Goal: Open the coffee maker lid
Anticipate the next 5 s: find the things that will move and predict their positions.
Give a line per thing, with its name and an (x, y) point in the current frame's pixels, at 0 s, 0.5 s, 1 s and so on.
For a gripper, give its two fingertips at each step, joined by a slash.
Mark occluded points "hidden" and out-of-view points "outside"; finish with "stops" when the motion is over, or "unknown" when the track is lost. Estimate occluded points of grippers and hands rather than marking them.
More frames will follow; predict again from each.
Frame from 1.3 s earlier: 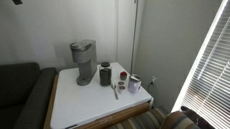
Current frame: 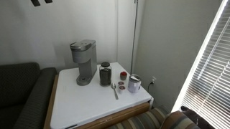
gripper: (50, 2)/(39, 5) (55, 5)/(43, 7) (68, 22)/(56, 21) (74, 32)/(63, 28) (76, 38)/(66, 35) (83, 49)/(74, 44) (81, 54)/(77, 51) (76, 52)/(76, 52) (78, 51)/(78, 51) (81, 51)/(81, 51) (80, 54)/(80, 53)

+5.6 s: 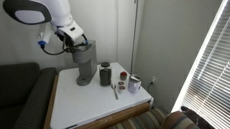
grey coffee maker lid: (80, 46) (80, 46) (80, 46) (81, 45) (81, 44) (81, 44) (81, 42) (81, 40) stops
gripper: (73, 52)/(73, 52) (75, 51)/(75, 51) (75, 51)/(75, 51) (77, 49)/(77, 49) (78, 46)/(78, 45) (78, 44)/(78, 44) (79, 40)/(79, 40) (79, 36)/(79, 36) (81, 28)/(81, 28) (81, 24)/(81, 23) (89, 30)/(89, 29)

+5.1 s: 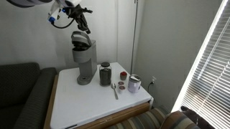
gripper: (89, 32)/(89, 32) (80, 35)/(80, 35) (77, 34)/(77, 34) (78, 33)/(78, 33) (79, 31)/(78, 31) (80, 29)/(80, 29) (81, 27)/(81, 27) (83, 26)/(83, 26) (84, 27)/(84, 27) (87, 30)/(86, 30) (81, 28)/(81, 28)

